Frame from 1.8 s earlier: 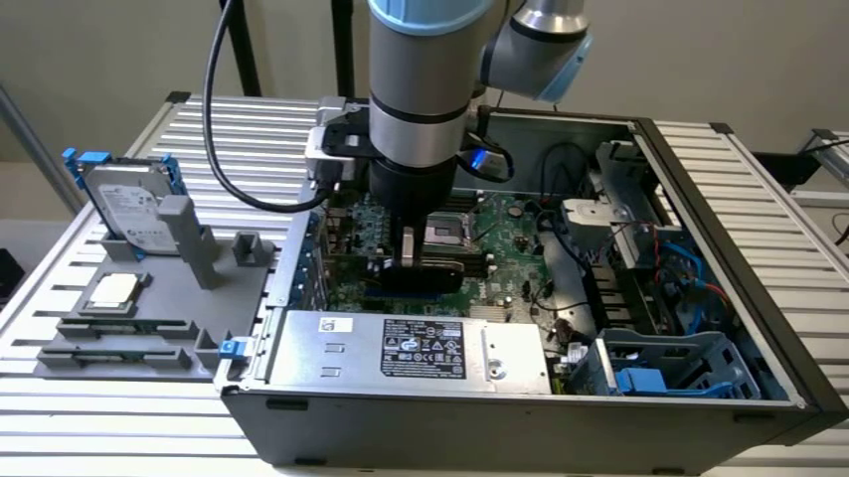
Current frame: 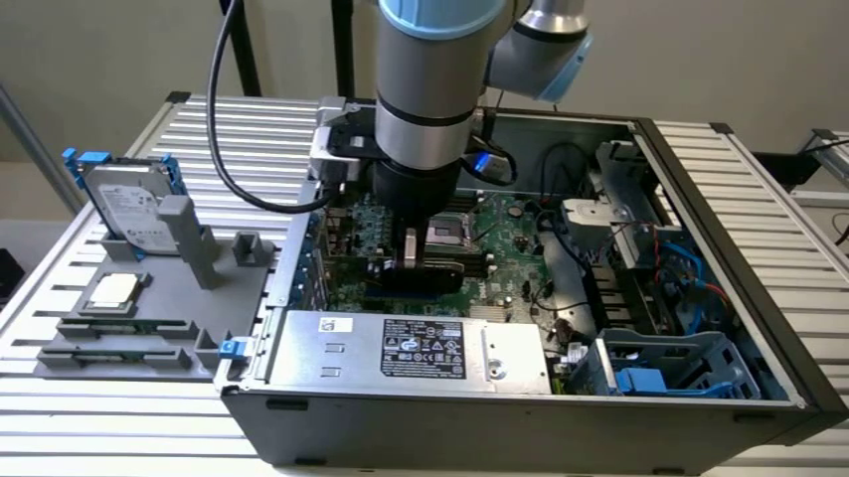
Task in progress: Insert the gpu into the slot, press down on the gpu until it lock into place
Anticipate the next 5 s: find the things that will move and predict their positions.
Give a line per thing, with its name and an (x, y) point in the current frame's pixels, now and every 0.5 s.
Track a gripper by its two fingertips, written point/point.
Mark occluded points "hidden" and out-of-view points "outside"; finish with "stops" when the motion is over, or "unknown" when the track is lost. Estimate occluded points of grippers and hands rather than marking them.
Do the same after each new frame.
gripper: (404, 261)/(403, 272) (404, 261)/(404, 273) (404, 261)/(404, 273) (404, 262)/(404, 274) (404, 263)/(404, 274) (404, 256)/(403, 272) (404, 243)/(404, 260) (404, 246)/(404, 254) stops

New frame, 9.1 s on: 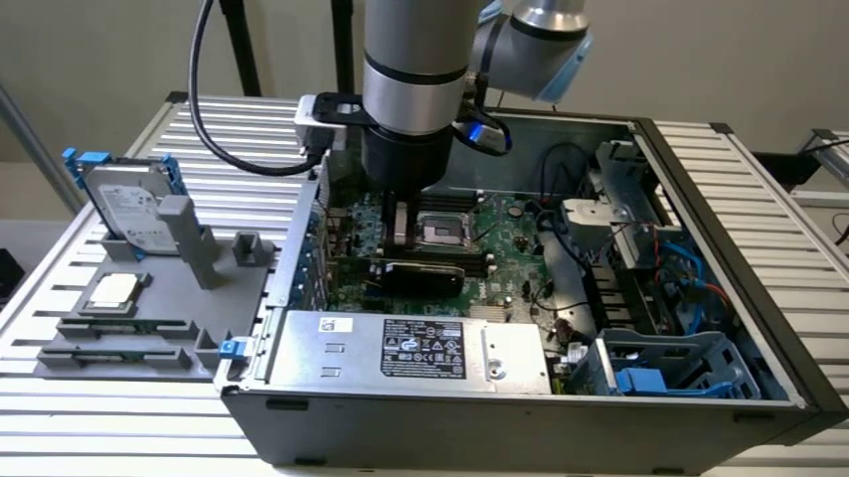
gripper: (395, 250)/(395, 250) (391, 255)/(391, 256) (379, 255)/(379, 255) (366, 253)/(366, 254) (353, 251)/(353, 252) (341, 248)/(341, 249) (337, 247)/(337, 247) stops

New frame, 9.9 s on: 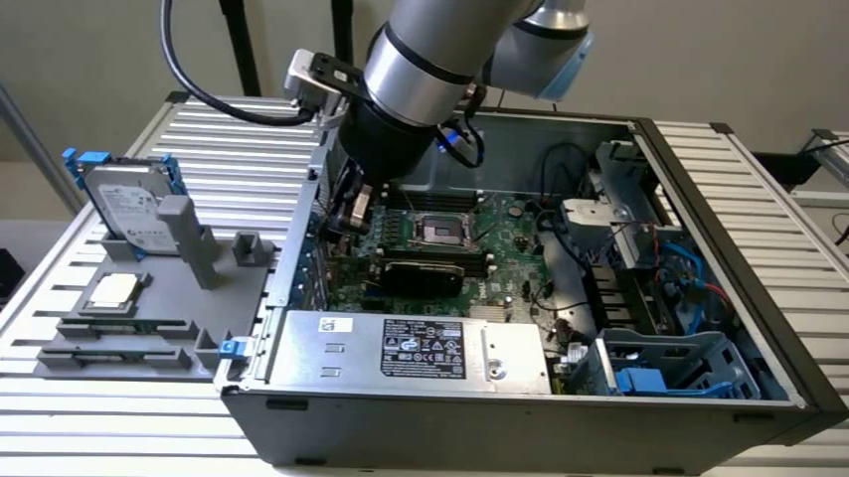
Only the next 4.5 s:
gripper: (332, 234)/(332, 234) (331, 236)/(331, 237) (331, 236)/(331, 237) (334, 231)/(334, 231) (344, 232)/(344, 232) (359, 235)/(359, 236) (375, 238)/(375, 239) (393, 240)/(393, 240) stops

